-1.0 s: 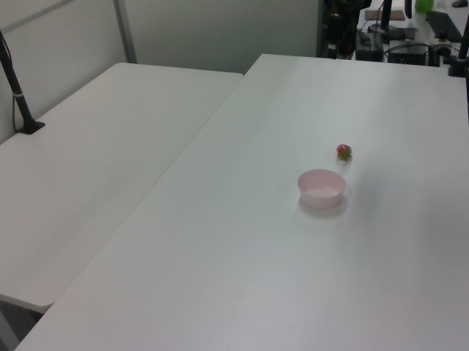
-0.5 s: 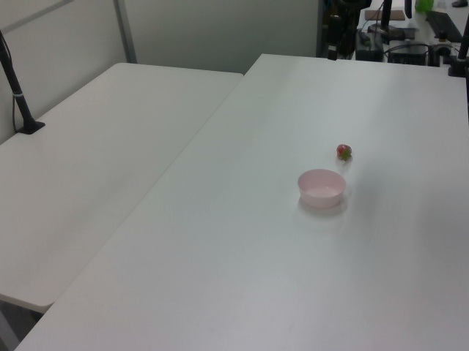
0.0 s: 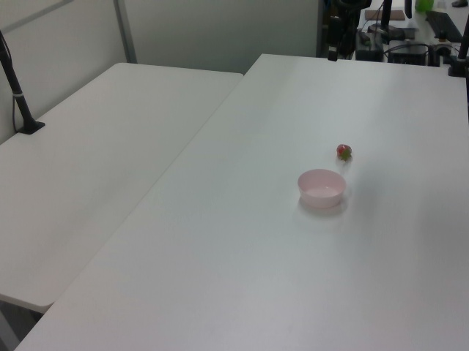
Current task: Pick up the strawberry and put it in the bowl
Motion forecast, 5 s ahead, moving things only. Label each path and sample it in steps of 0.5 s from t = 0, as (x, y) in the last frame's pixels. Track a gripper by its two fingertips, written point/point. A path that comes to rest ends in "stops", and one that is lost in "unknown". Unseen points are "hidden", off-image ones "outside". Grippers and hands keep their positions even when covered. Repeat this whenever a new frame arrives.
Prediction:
red strawberry: (344, 152) (344, 152) (344, 152) (344, 152) (344, 152) (344, 152) (343, 151) (328, 148) (319, 163) (319, 183) (328, 187)
gripper: (346, 49)/(333, 61) (350, 52)/(342, 65) (365, 80)/(355, 94) (373, 111)/(346, 121) (365, 130)/(336, 136) (364, 146)/(337, 152) (349, 154)/(337, 156) (332, 151)/(320, 154) (320, 165)/(308, 170) (324, 175)/(307, 182) (334, 146)/(307, 158)

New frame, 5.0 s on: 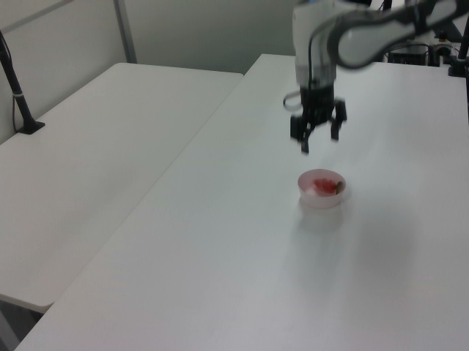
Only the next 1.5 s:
gripper: (335, 140)/(308, 152) (354, 87)/(326, 99) (366, 47)/(349, 59) unknown

